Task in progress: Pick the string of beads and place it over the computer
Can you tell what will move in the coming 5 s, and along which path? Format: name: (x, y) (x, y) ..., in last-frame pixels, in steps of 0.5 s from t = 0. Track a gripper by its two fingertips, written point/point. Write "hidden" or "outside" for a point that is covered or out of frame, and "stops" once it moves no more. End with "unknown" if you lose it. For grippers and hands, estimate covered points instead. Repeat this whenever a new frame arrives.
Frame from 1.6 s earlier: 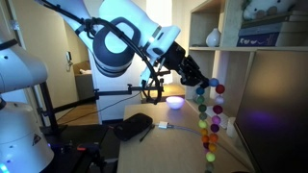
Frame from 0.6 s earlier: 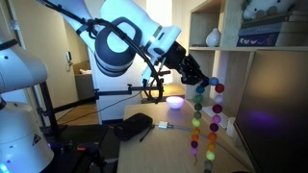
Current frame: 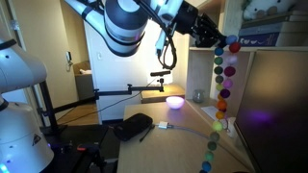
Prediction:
string of colorful beads: (222, 95) (247, 84) (272, 72) (286, 99) (299, 126) (297, 125) (294, 119) (282, 92) hidden hidden hidden
gripper: (226, 44)/(225, 41) (259, 5)/(259, 0) outside outside outside outside outside outside outside stops

